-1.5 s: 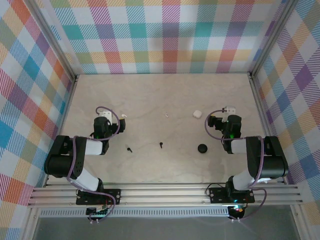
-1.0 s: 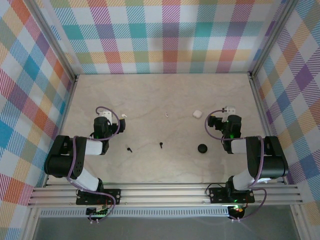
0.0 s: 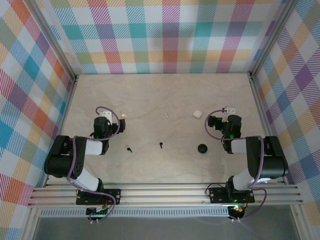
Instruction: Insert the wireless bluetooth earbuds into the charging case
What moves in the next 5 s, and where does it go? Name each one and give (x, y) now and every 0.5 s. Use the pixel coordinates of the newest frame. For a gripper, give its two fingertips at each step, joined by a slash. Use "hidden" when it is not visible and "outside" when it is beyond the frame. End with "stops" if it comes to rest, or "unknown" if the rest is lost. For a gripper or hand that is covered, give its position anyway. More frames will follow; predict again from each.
round black charging case: (202, 149) (202, 149) (202, 149) (202, 149) (202, 149) (200, 147) (194, 141) (185, 129) (181, 126) (180, 126) (176, 122)
robot's left gripper: (104, 120)/(120, 119) (102, 114)/(119, 113) (103, 109)/(118, 106) (147, 136)/(161, 138) (161, 142)/(175, 145) (163, 142)/(177, 145) (160, 144)/(173, 149) (161, 131)/(172, 141) (175, 127)/(184, 133) (178, 126)/(183, 129) (181, 125)/(182, 126)
robot's right gripper: (213, 115)/(229, 115) (212, 113)/(229, 113) (208, 110)/(224, 118) (201, 147)/(218, 151) (195, 150)/(208, 152) (196, 149)/(206, 150) (192, 145)/(199, 147) (181, 126)/(187, 130) (176, 124)/(182, 129) (176, 123)/(181, 128) (175, 121)/(182, 127)

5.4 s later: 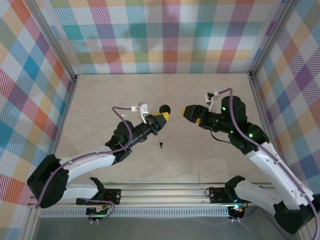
round black charging case: (165, 110) (172, 95) (174, 87) (173, 89) (174, 93) (177, 101) (173, 108) (166, 117) (162, 121) (161, 121) (158, 121)
robot's left gripper: (166, 113)/(167, 114) (167, 92)/(167, 92) (177, 90)/(177, 89) (174, 92)/(174, 92) (177, 97)/(177, 97) (169, 103)/(171, 105) (149, 114)/(155, 121) (155, 125)/(159, 132) (160, 121)/(162, 126) (162, 123)/(162, 125) (159, 123)/(160, 125)
robot's right gripper: (182, 111)/(189, 115) (172, 106)/(177, 107) (187, 90)/(190, 92) (181, 89)/(183, 92) (176, 91)/(176, 92) (179, 98)/(179, 98) (176, 102)/(177, 101) (166, 118)/(166, 116) (164, 120)/(164, 118) (162, 121)/(162, 119) (160, 120)/(160, 116)

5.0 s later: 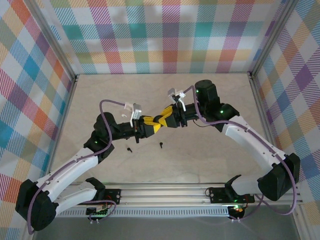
round black charging case: (158, 121) (157, 125) (145, 132) (138, 137) (135, 140) (133, 142) stops
robot's left gripper: (160, 123)/(160, 125) (157, 128)/(158, 130) (149, 136)/(150, 138) (135, 140)/(137, 142) (133, 144)/(135, 146) stops
robot's right gripper: (160, 120)/(160, 116) (160, 118)/(162, 113) (162, 116)/(166, 113) (163, 117)/(167, 117) (167, 132)/(171, 132) (163, 138)/(167, 138) (161, 140)/(166, 140) (159, 143)/(163, 143) (160, 144)/(164, 144) (160, 144)/(164, 144) (157, 145)/(160, 145)

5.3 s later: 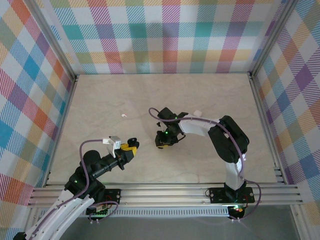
round black charging case: (133, 143) (133, 144) (133, 144) (133, 145) (134, 144) (137, 140) (141, 137) (144, 132) (145, 127) stops
black earbud: (160, 147) (160, 147) (160, 147) (160, 148) (160, 146) (160, 136) (160, 126) (156, 121) (148, 121) (148, 123) (147, 124)
robot's left gripper: (134, 146)/(136, 148) (134, 147)/(135, 148) (134, 147)/(135, 149) (134, 147)/(135, 149) (134, 147)/(135, 149) (136, 146)/(138, 148) (142, 142)/(143, 144) (144, 132)/(146, 134) (146, 129)/(147, 132) stops
robot's right gripper: (158, 145)/(162, 145) (155, 141)/(158, 140) (156, 146)/(159, 144) (156, 147)/(160, 145) (158, 147)/(159, 146) (159, 140)/(160, 140) (162, 124)/(162, 124) (156, 115)/(156, 115) (149, 116)/(149, 116) (149, 120)/(149, 119) (148, 121)/(148, 121)

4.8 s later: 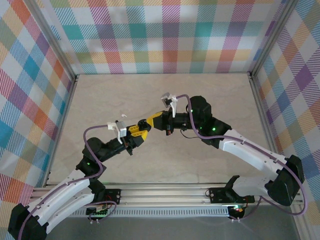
round black charging case: (145, 126) (145, 126) (145, 126) (144, 125) (142, 126) (139, 129) (137, 131) (128, 137) (121, 141) (117, 142) (115, 142)
black earbud: (147, 124) (146, 125) (146, 125) (146, 126) (144, 127) (141, 130) (138, 133) (130, 138) (123, 142) (119, 143) (117, 143)
robot's left gripper: (145, 128)/(147, 131) (145, 128)/(147, 131) (145, 128)/(146, 130) (145, 128)/(146, 130) (145, 128)/(146, 131) (142, 129)/(144, 131) (138, 133)/(140, 135) (128, 139)/(130, 141) (122, 143)/(124, 144) (118, 144)/(120, 144) (116, 144)/(119, 144)
robot's right gripper: (148, 120)/(148, 120) (147, 121)/(147, 121) (147, 122)/(147, 122) (147, 123)/(147, 123) (147, 126)/(150, 122) (151, 125)/(154, 121) (146, 127)/(149, 124) (146, 122)/(151, 121) (141, 132)/(144, 132) (136, 140)/(139, 140) (130, 144)/(133, 143)

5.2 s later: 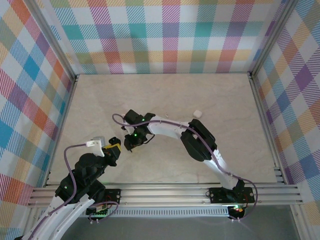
round black charging case: (115, 143) (116, 143) (116, 143) (124, 141) (137, 136) (149, 134) (151, 139) (149, 141) stops
black earbud: (117, 143) (118, 144) (118, 144) (126, 142) (139, 137) (150, 135) (152, 141) (150, 142) stops
black earbud: (130, 149) (131, 149) (133, 149) (147, 146) (169, 140) stops
robot's left gripper: (116, 145)/(119, 145) (116, 145)/(118, 145) (116, 146)/(118, 146) (126, 143)/(128, 143) (138, 138)/(140, 139) (149, 136)/(150, 138) (150, 141)/(151, 144) (145, 145)/(146, 148) stops
robot's right gripper: (128, 148)/(131, 146) (129, 150)/(132, 148) (131, 149)/(131, 149) (148, 145)/(148, 145) (168, 138)/(169, 138) (170, 135)/(174, 134) (167, 131)/(171, 130) (164, 134)/(168, 131) (166, 139)/(170, 135) stops

